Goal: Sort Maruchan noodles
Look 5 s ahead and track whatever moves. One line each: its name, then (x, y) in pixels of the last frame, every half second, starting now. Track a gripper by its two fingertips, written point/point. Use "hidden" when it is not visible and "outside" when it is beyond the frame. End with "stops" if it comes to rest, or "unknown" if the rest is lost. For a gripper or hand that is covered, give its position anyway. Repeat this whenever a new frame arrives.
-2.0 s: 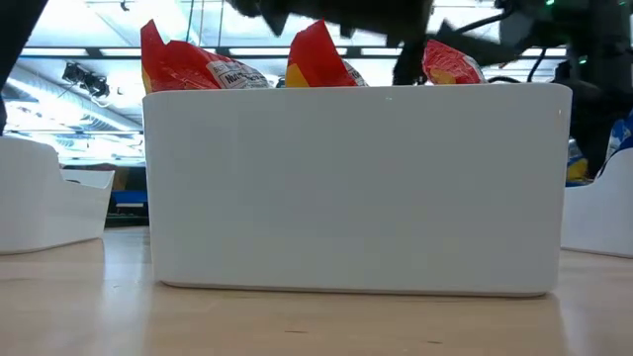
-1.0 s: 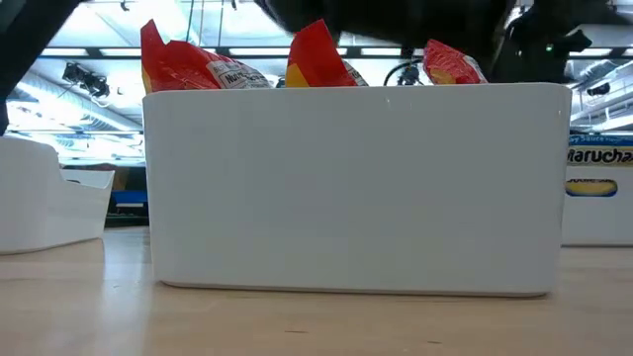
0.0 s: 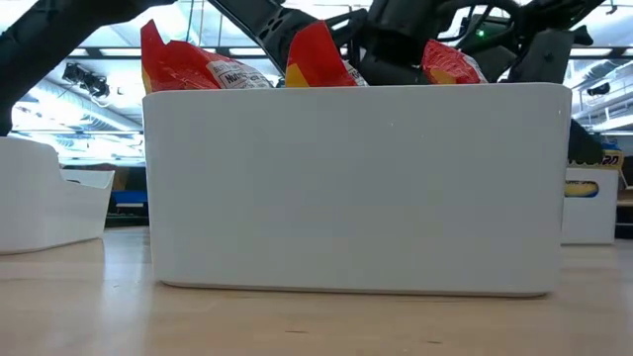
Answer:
left gripper: (602, 163)/(564, 168) (510, 136)/(479, 141) (419, 108)/(395, 115) (282, 111)/(314, 107) (247, 155)/(288, 154) (247, 181)/(290, 181) (272, 195)/(313, 195) (289, 203)/(325, 203) (295, 203)/(323, 203) (272, 178)/(302, 178) (215, 139)/(259, 132)
right gripper: outside outside (463, 44)/(473, 57) (460, 27)/(467, 46) (440, 27)/(448, 46) (417, 42)/(428, 57) (391, 66)/(408, 75) (378, 91)/(402, 97) (387, 118)/(419, 123) (381, 168)/(415, 173) (367, 196)/(398, 198)

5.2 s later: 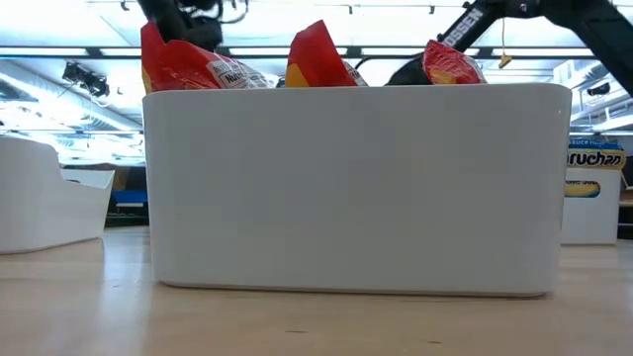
left gripper: (193, 124)/(242, 114) (183, 74)/(218, 61) (240, 47)/(250, 29) (261, 51)/(274, 31) (282, 56)/(297, 33) (286, 56)/(302, 33) (286, 56)/(302, 32) (286, 55)/(302, 31) (286, 54)/(302, 29) (288, 46)/(303, 17) (278, 23)/(290, 3)
right gripper: (361, 208)/(391, 208) (366, 208)/(378, 208) (371, 129)/(381, 129) (449, 142)/(459, 142) (526, 156)/(536, 156) (536, 158)/(555, 158) (530, 158)/(559, 158) (525, 157)/(562, 157) (517, 159)/(556, 159) (496, 170)/(538, 170) (490, 171)/(529, 171)

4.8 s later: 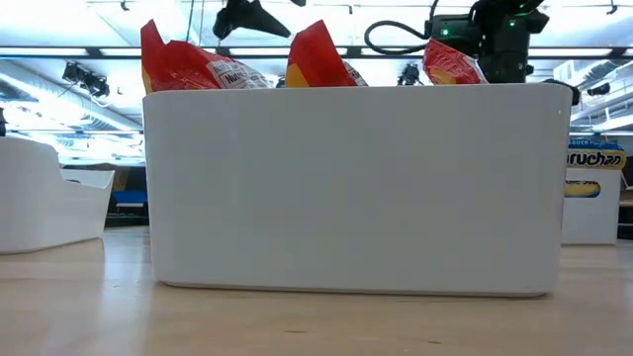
white bin with blue noodle packets: (565, 206) (565, 206) (565, 206) (566, 206) (571, 206) (580, 206) (590, 206) (612, 206) (613, 206) (613, 206) (581, 206)
blue Maruchan noodle packet: (582, 179) (582, 179) (582, 179) (582, 179) (587, 179) (595, 180) (604, 181) (623, 182) (624, 182) (624, 182) (589, 181)
left gripper: (291, 36)/(305, 5) (259, 5)/(267, 0) outside outside outside outside outside outside outside outside outside
right gripper: (490, 173)/(529, 173) (490, 168)/(529, 168) (430, 138)/(465, 138) (459, 168)/(488, 168) (474, 181)/(493, 181) (497, 175)/(512, 175) (520, 169)/(532, 169) (556, 188)/(566, 188) (514, 173)/(539, 173) (485, 188)/(509, 188) (496, 185)/(513, 185)

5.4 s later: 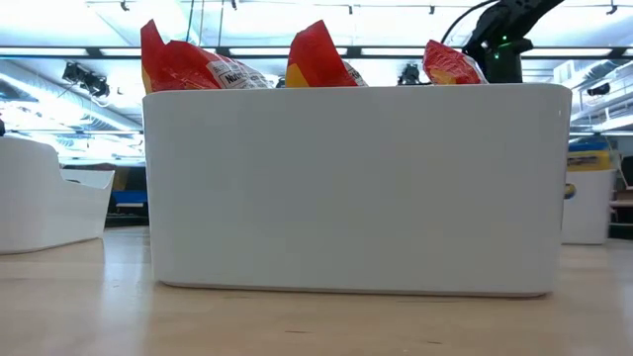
white bin with blue noodle packets: (556, 206) (571, 206) (580, 206) stops
blue Maruchan noodle packet: (562, 180) (583, 179) (595, 179) stops
left gripper: outside outside outside outside outside outside outside outside (216, 16)/(223, 0) (233, 21)/(239, 5) (263, 29)/(266, 13)
right gripper: (504, 183)/(516, 183) (517, 180)/(529, 180) (518, 171)/(541, 171) (506, 168)/(535, 168) (500, 173)/(527, 173) (485, 163)/(512, 163) (438, 140)/(470, 140) (391, 143)/(430, 143) (384, 175)/(413, 175) (375, 166)/(396, 167) (364, 130)/(380, 132)

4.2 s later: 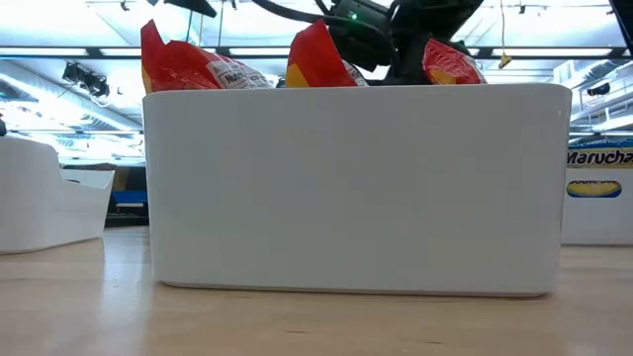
pink and green shrimp noodle packet: hidden hidden hidden (335, 96) (334, 93) (310, 81) (255, 54) (199, 28) (104, 42) (42, 83) (37, 127)
left gripper: (216, 16)/(223, 0) (245, 24)/(250, 8) (275, 32)/(277, 17) (298, 46)/(301, 32) (313, 70)/(320, 58) (300, 76)/(310, 67) (247, 56)/(255, 48) (193, 35)/(201, 30) (88, 40)/(96, 36) (11, 80)/(20, 76) (3, 131)/(13, 127)
right gripper: (381, 188)/(405, 188) (371, 152)/(390, 153) (360, 116)/(374, 118) (355, 93)/(365, 97) (357, 92)/(368, 96) (369, 78)/(381, 80) (398, 46)/(409, 42) (426, 14)/(436, 5) outside outside (445, 9)/(453, 0)

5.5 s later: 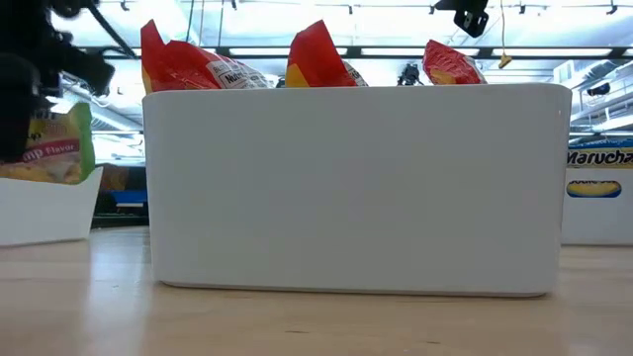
pink and green shrimp noodle packet: (34, 153) (69, 166) (81, 179) (85, 186) stops
white plastic bin with handle slots: (18, 197) (44, 198) (51, 198) (55, 199) stops
left gripper: (10, 163)/(20, 159) (65, 182)/(71, 177) (73, 187)/(80, 183) (74, 184)/(88, 180) (87, 149)/(106, 148) (110, 100)/(132, 98) (142, 58)/(170, 36) (169, 26)/(190, 1) (217, 36)/(241, 9) (266, 46)/(293, 16) (295, 52)/(323, 21)
right gripper: (434, 7)/(445, 0) (434, 7)/(445, 0) (439, 3)/(449, 0) (438, 4)/(447, 0) (420, 53)/(441, 51) (398, 128)/(432, 132) (386, 188)/(418, 188) (382, 197)/(406, 198) (365, 146)/(383, 147) (348, 94)/(360, 97) (338, 63)/(346, 67)

